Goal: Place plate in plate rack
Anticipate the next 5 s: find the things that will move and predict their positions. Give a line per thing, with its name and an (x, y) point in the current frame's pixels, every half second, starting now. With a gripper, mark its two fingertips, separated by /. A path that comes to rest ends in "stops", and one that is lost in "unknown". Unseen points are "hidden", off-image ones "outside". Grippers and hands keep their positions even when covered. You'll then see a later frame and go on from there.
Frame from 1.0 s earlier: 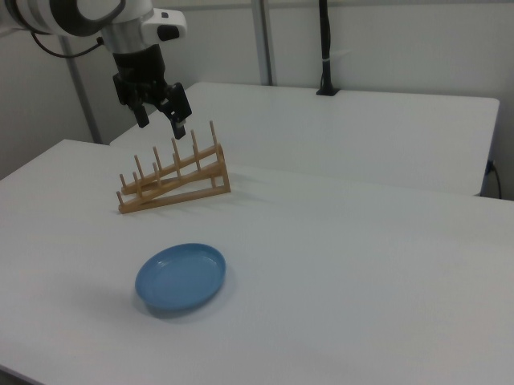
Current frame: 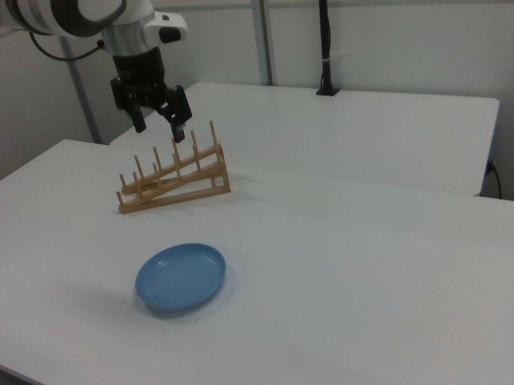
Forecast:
blue plate: (181, 278) (181, 278) (181, 278) (181, 278) (181, 277) (185, 272) (182, 236) (176, 183) (169, 131) (168, 108) (166, 103)
gripper: (180, 139)/(145, 130) (211, 167)/(167, 167) (246, 233)/(206, 233) (249, 268)/(211, 264) (251, 283)/(216, 277) (231, 282)/(225, 280) (226, 273)/(223, 272) (229, 201)/(227, 200) (202, 122)/(201, 122) (183, 91)/(182, 92) (171, 97)/(170, 98)

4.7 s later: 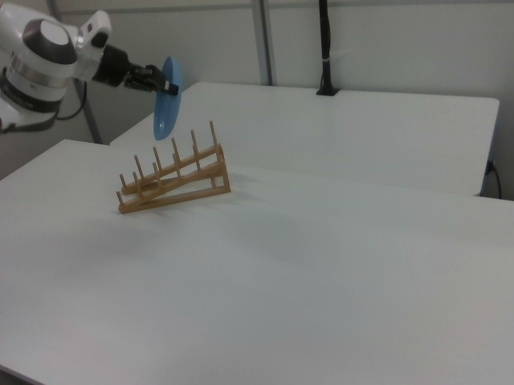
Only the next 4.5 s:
blue plate: (168, 99) (165, 106) (163, 113) (162, 122) (164, 133) (167, 143) (168, 150) stops
gripper: (177, 91)/(176, 91) (165, 102)/(164, 102) (168, 113)/(167, 113) (165, 125)/(164, 125) (167, 131)/(164, 131) (169, 132)/(157, 132) (157, 119)/(145, 110) (121, 126)/(107, 116) (127, 131)/(104, 119) (165, 136)/(133, 127)

